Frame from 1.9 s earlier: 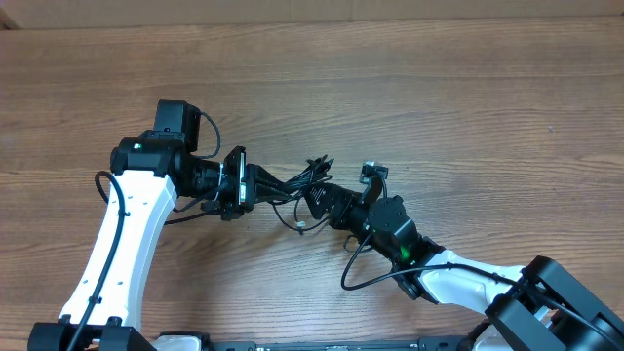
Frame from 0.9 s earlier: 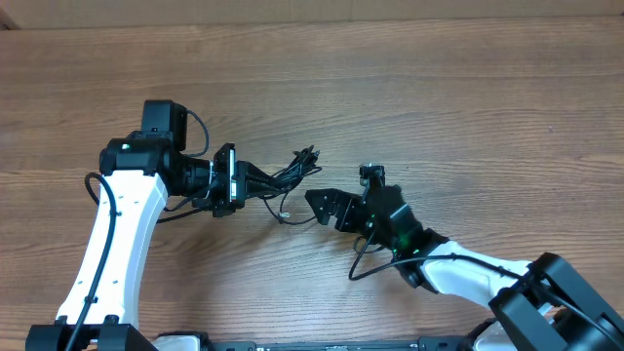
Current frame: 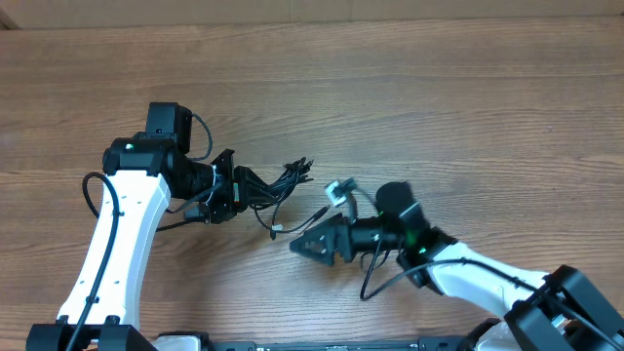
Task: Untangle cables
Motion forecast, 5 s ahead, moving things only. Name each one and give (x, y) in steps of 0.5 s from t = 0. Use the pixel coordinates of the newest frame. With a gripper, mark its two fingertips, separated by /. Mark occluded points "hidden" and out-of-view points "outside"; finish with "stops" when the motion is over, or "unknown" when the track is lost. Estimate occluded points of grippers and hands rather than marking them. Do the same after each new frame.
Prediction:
black coiled cable bundle: (287, 189) (292, 192) (293, 192) (296, 192) (303, 192) (306, 193) (303, 194) (298, 193) (299, 191) (301, 190) (296, 188)
robot's left gripper: (273, 195)/(273, 195) (284, 202)/(284, 201) (277, 203)/(277, 202) (288, 208)/(288, 208) (289, 204)/(289, 204) (294, 205)/(294, 205) (289, 206)/(289, 206) (286, 203)/(286, 203) (288, 201)/(288, 201) (293, 202)/(293, 201) (289, 198)/(289, 198)
robot's right gripper: (290, 247)/(303, 235) (275, 241)/(283, 232) (289, 222)/(289, 222) (303, 206)/(303, 206) (300, 207)/(301, 208) (299, 212)/(325, 218) (333, 195)/(361, 207) (322, 211)/(352, 220) (298, 217)/(327, 218) (300, 206)/(329, 210) (295, 211)/(322, 217)

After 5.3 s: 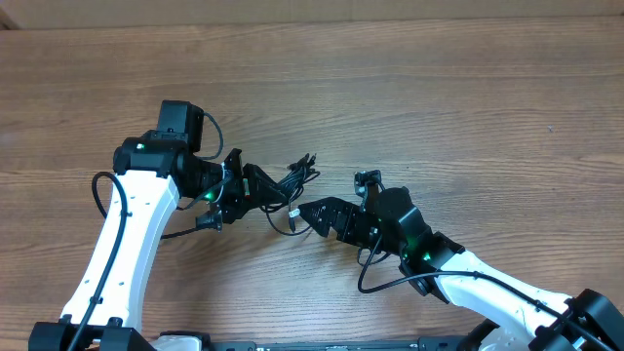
black coiled cable bundle: (293, 186) (302, 187) (309, 188) (311, 186) (308, 181) (297, 166) (330, 185) (335, 182) (339, 179) stops
robot's left gripper: (284, 195)/(284, 194) (293, 197)/(293, 197) (298, 198)/(298, 198) (295, 195)/(295, 195) (296, 183)/(296, 183) (268, 158)/(269, 158) (323, 177)/(324, 178) (334, 187)/(334, 187) (299, 175)/(340, 183) (307, 212)/(343, 181) (317, 194)/(318, 193)
robot's right gripper: (300, 209)/(326, 218) (303, 198)/(329, 207) (317, 193)/(347, 206) (346, 184)/(372, 205) (389, 176)/(411, 205) (377, 180)/(396, 193) (369, 191)/(376, 191) (348, 206)/(351, 204) (356, 191)/(356, 191) (348, 187)/(348, 187) (345, 189)/(347, 192)

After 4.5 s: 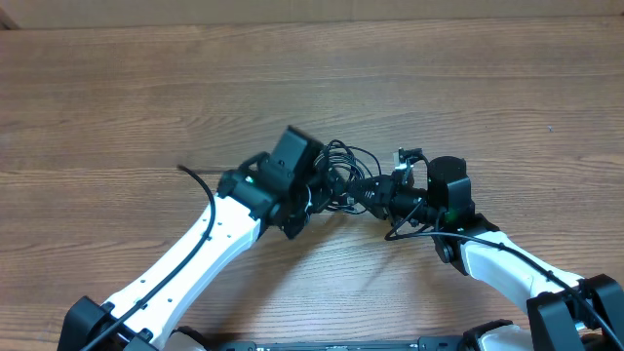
black coiled cable bundle: (341, 177) (340, 180) (304, 175) (305, 209) (307, 220) (317, 221) (322, 197) (315, 192) (307, 186) (287, 183) (285, 185)
robot's left gripper: (307, 216)/(341, 184) (315, 193)/(316, 192) (278, 170)/(279, 170) (283, 196)/(284, 196) (291, 207)/(292, 208) (282, 198)/(300, 205) (292, 219)/(329, 199) (303, 204)/(320, 183) (301, 193)/(303, 191) (268, 180)/(270, 180) (275, 186)/(277, 185)
robot's right gripper: (347, 188)/(347, 188) (344, 188)/(348, 193) (365, 183)/(377, 187) (349, 195)/(359, 182) (319, 215)/(328, 197) (325, 198)/(325, 198) (337, 177)/(337, 177) (336, 176)/(336, 176) (336, 177)/(350, 176) (327, 188)/(335, 179) (307, 204)/(314, 195)

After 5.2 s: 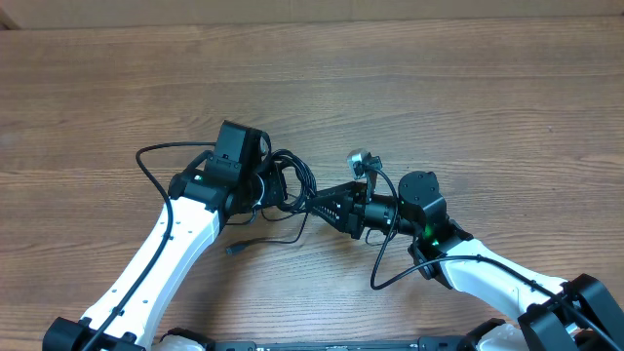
black coiled cable bundle: (289, 187) (286, 189) (285, 190) (287, 191) (284, 189) (283, 192) (291, 193) (286, 193) (286, 188) (296, 194) (306, 200)
robot's left gripper: (278, 187)/(279, 187) (268, 184)/(269, 183) (272, 189)/(274, 188) (277, 191)/(279, 190) (267, 188)/(268, 187) (267, 189)/(269, 189) (277, 190)/(279, 190) (272, 188)/(273, 188) (266, 184)/(268, 183) (255, 192)/(298, 192) (270, 210)/(298, 196)
robot's right gripper: (308, 201)/(312, 196) (306, 211)/(309, 206) (313, 198)/(319, 190) (301, 213)/(307, 205) (298, 224)/(301, 218) (310, 206)/(316, 196) (304, 214)/(310, 206) (295, 223)/(302, 214) (290, 238)/(295, 226) (333, 199)/(341, 193) (344, 197)/(356, 194)

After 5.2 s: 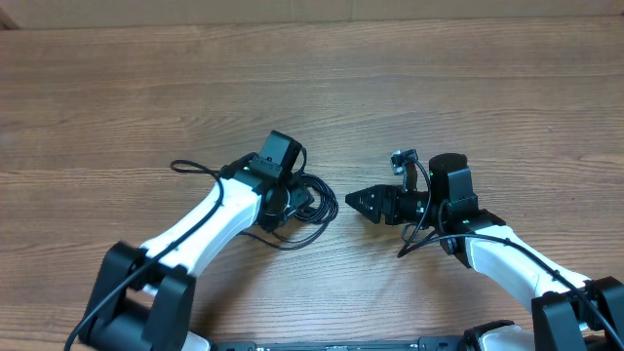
black coiled cable bundle: (310, 203) (311, 204) (312, 194) (313, 199) (307, 203) (311, 196) (315, 189) (315, 190) (315, 190) (315, 181) (318, 157)
robot's left gripper: (282, 216)/(304, 199) (299, 210)/(299, 210) (298, 179)/(298, 180) (301, 187)/(301, 187) (302, 191)/(302, 191) (301, 180)/(301, 180) (300, 179)/(312, 184) (292, 179)/(313, 183) (288, 183)/(308, 183) (301, 185)/(302, 185) (304, 127)/(305, 127)
robot's right gripper: (349, 199)/(363, 198) (352, 200)/(368, 200) (352, 195)/(369, 194) (337, 191)/(348, 181) (334, 192)/(344, 185) (343, 196)/(363, 191) (344, 193)/(375, 185) (361, 180)/(394, 177) (361, 180)/(394, 177) (361, 184)/(394, 181) (367, 191)/(392, 192)

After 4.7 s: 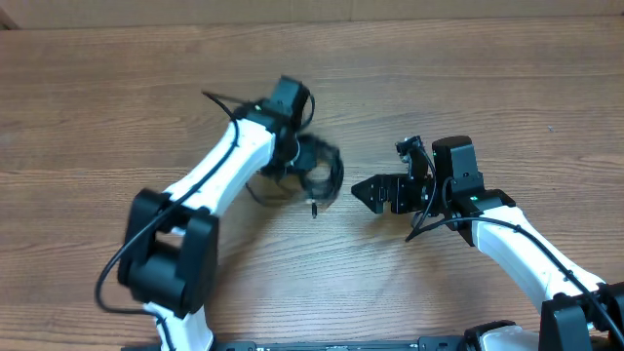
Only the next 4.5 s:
black coiled cable bundle: (315, 175) (321, 145) (325, 169) (324, 174) (324, 178) (323, 181) (319, 182) (313, 184) (311, 174) (316, 170)
robot's left gripper: (303, 164)/(303, 164) (301, 135)/(301, 135) (312, 150)/(312, 150) (314, 155)/(314, 155) (315, 157)/(315, 157) (317, 160)/(317, 160) (321, 158)/(322, 158) (333, 161)/(333, 161) (319, 147)/(319, 147) (323, 142)/(323, 142)
robot's right gripper: (354, 190)/(384, 187) (380, 188)/(409, 190) (384, 171)/(408, 160) (350, 179)/(372, 166) (350, 158)/(375, 148) (345, 155)/(352, 152) (351, 168)/(351, 168) (340, 173)/(356, 169) (350, 173)/(393, 170) (337, 185)/(377, 185)

